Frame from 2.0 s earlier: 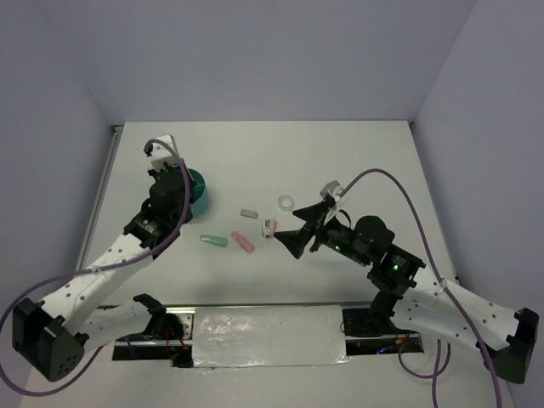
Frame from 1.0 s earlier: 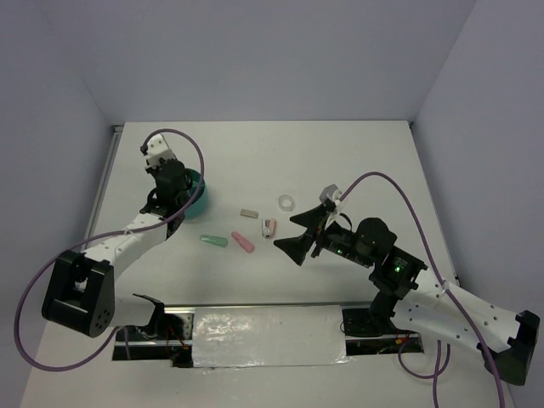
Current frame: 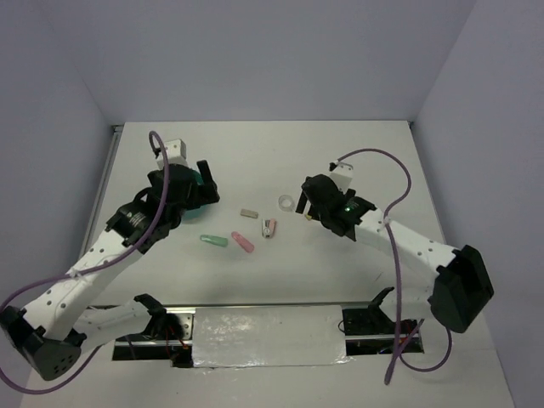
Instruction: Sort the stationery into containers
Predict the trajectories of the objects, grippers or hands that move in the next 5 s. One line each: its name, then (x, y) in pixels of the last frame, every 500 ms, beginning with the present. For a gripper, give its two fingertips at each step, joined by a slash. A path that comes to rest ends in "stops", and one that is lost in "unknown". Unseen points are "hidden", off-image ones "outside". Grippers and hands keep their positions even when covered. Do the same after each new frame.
small yellow eraser: (309, 217) (309, 217) hidden hidden (255, 225) (252, 249) (249, 247) (247, 247) (247, 246) (221, 205) hidden
robot's left gripper: (182, 190)/(213, 184) (173, 220)/(204, 222) (176, 223)/(205, 228) (176, 223)/(205, 228) (225, 222)/(243, 234) (238, 229)/(241, 251) (246, 236)/(247, 253) (245, 242)/(245, 250) (245, 242)/(246, 245) (235, 211)/(237, 213) (140, 164)/(143, 164)
robot's right gripper: (304, 204)/(331, 212) (307, 208)/(323, 214) (304, 212)/(313, 216) (308, 214)/(309, 214) (253, 230)/(255, 228) (253, 256)/(253, 252) (250, 253)/(250, 249) (248, 251)/(248, 248) (247, 252)/(247, 248) (255, 252)/(259, 224) (275, 246)/(283, 221)

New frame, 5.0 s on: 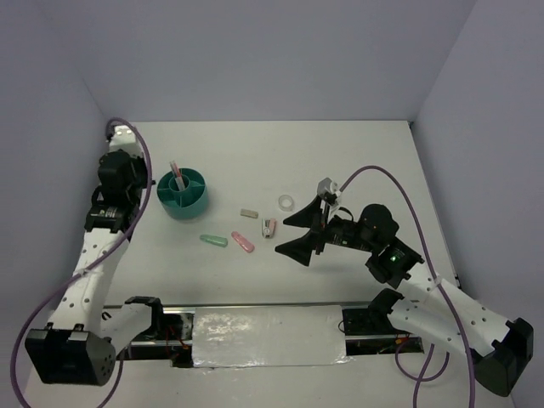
grey rectangular eraser: (249, 213) (249, 213) (249, 213) (249, 213) (249, 213) (249, 213) hidden hidden (222, 213) (216, 217) (209, 213)
robot's left gripper: (139, 164)/(143, 164) (149, 163)/(152, 163) (157, 166)/(159, 166) (156, 171)/(163, 170) (116, 175)/(142, 161) (120, 215)/(147, 199) (136, 214)/(163, 202) (154, 207)/(180, 201) (197, 203)/(208, 203) (202, 204)/(209, 206) (208, 205)/(210, 205)
robot's right gripper: (275, 246)/(283, 221) (279, 252)/(286, 226) (278, 253)/(286, 226) (278, 253)/(286, 227) (269, 237)/(283, 216) (245, 212)/(260, 193) (247, 221)/(253, 211) (250, 222)/(253, 218) (220, 221)/(224, 215) (219, 219)/(224, 214) (206, 214)/(211, 210)

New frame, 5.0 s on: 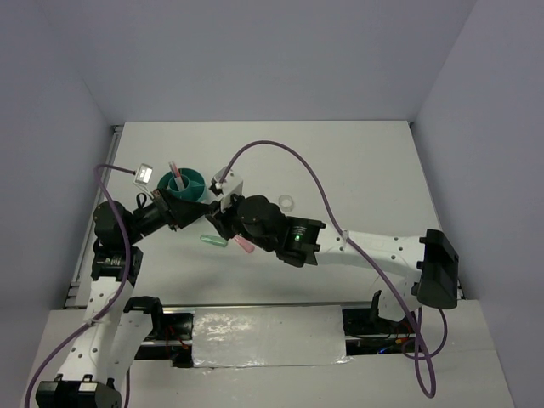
grey rectangular eraser: (210, 214) (198, 194) (160, 173) (163, 170) (166, 176) (167, 184) stops
pink translucent case: (243, 241) (243, 241) (243, 241) (243, 241) (243, 241) (243, 241) (243, 241) (243, 241) hidden hidden (220, 214)
robot's left gripper: (208, 205)/(210, 205) (195, 188)/(198, 187) (153, 166)/(158, 165) (158, 159)/(162, 159) (161, 167)/(164, 167) (153, 174)/(170, 172) (88, 167)/(114, 146) (117, 222)/(139, 200) (123, 223)/(148, 205) (156, 207)/(178, 198) (192, 199)/(202, 198)
robot's right gripper: (206, 215)/(212, 210) (202, 234)/(224, 209) (251, 239)/(271, 213) (257, 249)/(275, 222) (255, 253)/(271, 225) (255, 253)/(271, 225) (244, 252)/(263, 228) (235, 246)/(254, 227) (242, 251)/(253, 240) (249, 244)/(255, 239) (222, 228)/(230, 222)

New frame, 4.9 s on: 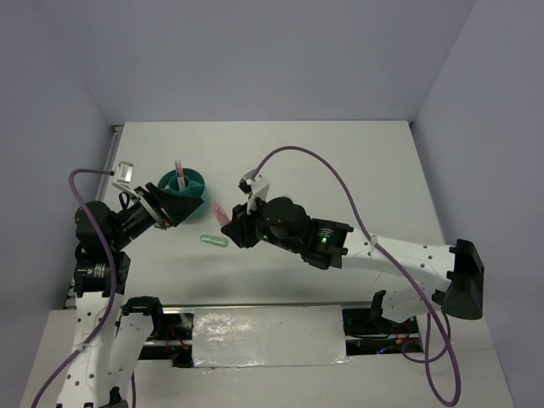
pink translucent case: (221, 214) (210, 214) (188, 203) (161, 197) (162, 198) (166, 200) (170, 202) (171, 203) (171, 203) hidden hidden
green translucent case: (214, 241) (214, 241) (214, 241) (214, 241) (214, 241) (214, 241) (214, 241) hidden (224, 249) (220, 243) (211, 231)
robot's left gripper: (190, 199)/(201, 198) (201, 203)/(210, 201) (194, 193)/(196, 192) (148, 188)/(151, 185) (149, 190)/(152, 187) (153, 191)/(161, 181) (134, 192)/(153, 170) (111, 204)/(139, 187) (123, 216)/(152, 202) (183, 223)/(200, 214) (199, 217)/(209, 211)
robot's right gripper: (223, 227)/(230, 222) (207, 225)/(215, 219) (207, 232)/(233, 212) (250, 224)/(276, 208) (253, 229)/(279, 213) (251, 233)/(276, 217) (230, 246)/(250, 225) (213, 252)/(225, 229) (216, 248)/(220, 242) (215, 244)/(220, 238) (209, 239)/(215, 232)

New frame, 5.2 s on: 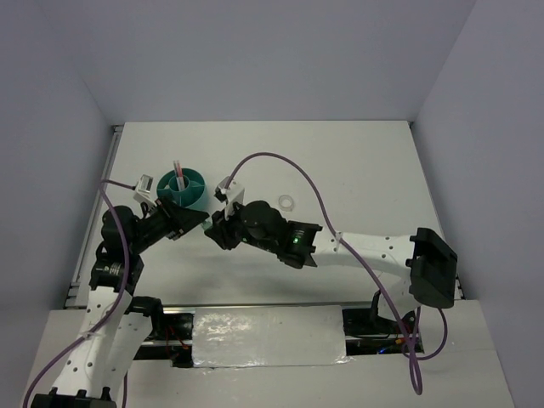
green translucent case: (207, 225) (190, 211) (166, 202) (166, 200) (168, 201) (168, 201) hidden hidden hidden hidden hidden
clear tape roll: (286, 202) (286, 202) hidden hidden hidden (286, 202) (288, 203) (278, 202) (255, 200) (250, 203) (249, 201)
robot's left gripper: (205, 214)/(208, 213) (185, 201)/(187, 199) (150, 192)/(153, 188) (151, 191)/(157, 183) (149, 200)/(165, 181) (148, 202)/(172, 194) (155, 212)/(180, 207) (195, 211)/(213, 208) (224, 201)/(240, 198) (237, 200)/(249, 198) (246, 200)/(247, 200)
robot's right gripper: (205, 231)/(212, 225) (211, 235)/(235, 215) (240, 227)/(265, 209) (244, 229)/(269, 211) (258, 216)/(284, 207) (289, 197)/(305, 198) (290, 201)/(298, 202) (283, 203)/(283, 203) (260, 198)/(260, 198) (255, 202)/(255, 202) (252, 201)/(254, 200)

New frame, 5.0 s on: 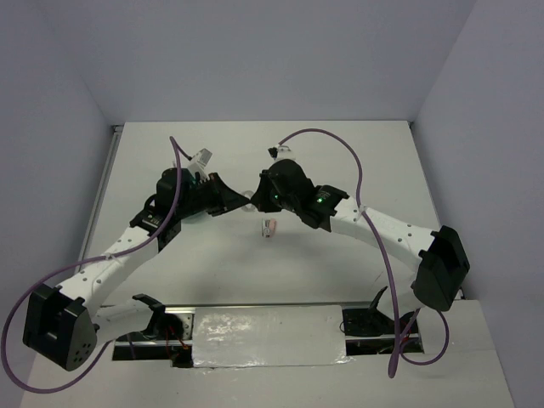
clear tape roll: (249, 201) (228, 176) (203, 171) (196, 179) (191, 182) stops
pink and white mini stapler: (269, 228) (269, 228) (269, 228) (269, 228) (269, 228) (269, 228) (269, 228) (269, 228) (269, 228) hidden (239, 231)
robot's left gripper: (246, 200)/(247, 200) (215, 158)/(220, 156) (196, 169)/(202, 168) (191, 173)/(197, 171) (183, 176)/(202, 169) (175, 163)/(199, 153) (159, 213)/(188, 208) (163, 219)/(191, 216) (165, 220)/(194, 217) (174, 221)/(201, 218) (226, 224)/(237, 222)
robot's right gripper: (252, 201)/(254, 200) (271, 190)/(297, 193) (283, 202)/(310, 203) (282, 207)/(308, 206) (280, 208)/(306, 207) (279, 217)/(305, 216) (273, 222)/(299, 224) (255, 224)/(280, 224) (263, 230)/(278, 230) (259, 239)/(269, 235) (235, 241)/(244, 233)

